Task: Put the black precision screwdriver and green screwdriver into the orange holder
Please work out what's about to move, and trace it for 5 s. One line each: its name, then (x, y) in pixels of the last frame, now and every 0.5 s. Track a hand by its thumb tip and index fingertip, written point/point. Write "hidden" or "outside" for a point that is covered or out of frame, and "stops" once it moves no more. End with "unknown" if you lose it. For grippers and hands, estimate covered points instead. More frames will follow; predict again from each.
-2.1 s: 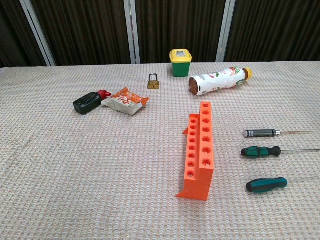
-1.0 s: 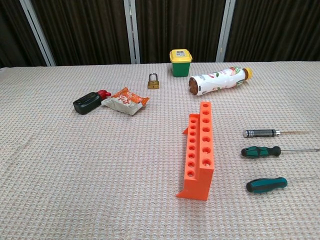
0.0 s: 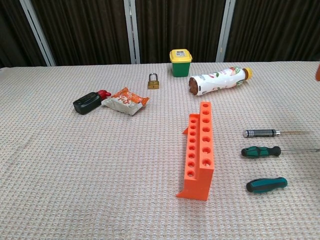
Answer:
black precision screwdriver: (270, 133) (270, 133) (270, 133) (270, 133) (270, 133) (267, 130) (257, 116) (240, 89) (227, 69) (209, 84) (205, 85)
robot hand with orange fingertips: (319, 96)/(318, 80) (288, 111)/(274, 98) (269, 125)/(256, 115) (260, 135)/(249, 126) (258, 137)/(250, 129) (255, 135)/(250, 128) (250, 117)/(246, 108) (240, 76)/(239, 63) (233, 47)/(231, 39) (214, 61)/(214, 51) (211, 63)/(208, 52)

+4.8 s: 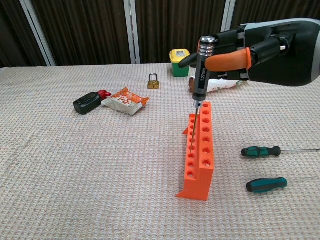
black precision screwdriver: (201, 86) (211, 84) (214, 88) (215, 95) (210, 115) (206, 132) (207, 137) (207, 139) stops
robot hand with orange fingertips: (206, 64)/(206, 53) (218, 63)/(212, 51) (221, 66)/(214, 55) (222, 75)/(214, 64) (217, 101)/(210, 87) (211, 121)/(206, 105) (211, 128)/(206, 111) (210, 130)/(205, 114) (209, 135)/(204, 119) (209, 136)/(204, 120) (218, 141)/(188, 104)

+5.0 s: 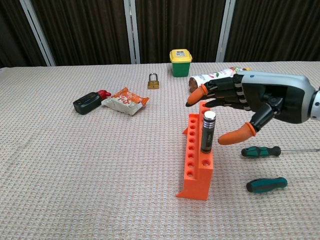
green and black screwdriver: (271, 151) (271, 151) (271, 151) (271, 151) (271, 151) (271, 151) (270, 151) (268, 149) (262, 144) (252, 123) (243, 77)
robot hand with orange fingertips: (218, 141)/(188, 104) (234, 85)/(215, 61) (254, 104)/(243, 89) (262, 130)/(248, 117) (266, 151)/(250, 136) (268, 155)/(255, 141) (268, 156)/(257, 145) (266, 156)/(257, 146) (260, 151)/(253, 141) (250, 128)/(245, 113) (242, 79)/(239, 67)

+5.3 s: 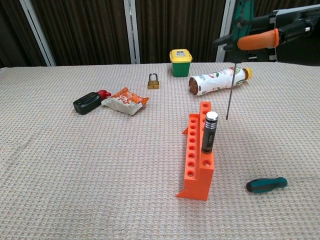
black precision screwdriver: (209, 142) (209, 142) (218, 143) (217, 142) (207, 141) stops
green and black screwdriver: (239, 44) (227, 44) (219, 52) (213, 56) (209, 55) (205, 59) (202, 70) (198, 86) (194, 97) (198, 92) (198, 89)
robot hand with orange fingertips: (238, 44)/(237, 36) (226, 42)/(225, 36) (217, 52)/(217, 45) (211, 58)/(211, 49) (206, 58)/(207, 49) (202, 61)/(203, 52) (199, 72)/(199, 63) (195, 88)/(196, 76) (190, 98)/(193, 85) (194, 94)/(196, 80) (195, 90)/(196, 78)

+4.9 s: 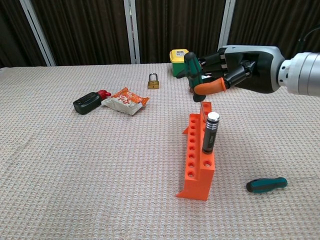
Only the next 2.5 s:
black precision screwdriver: (210, 142) (210, 143) (217, 145) (207, 143) stops
green and black screwdriver: (198, 89) (200, 89) (197, 106) (196, 112) stops
robot hand with orange fingertips: (194, 90)/(196, 77) (197, 90)/(198, 78) (194, 108)/(193, 93) (190, 108)/(173, 86) (197, 85)/(175, 67) (233, 64)/(211, 47)

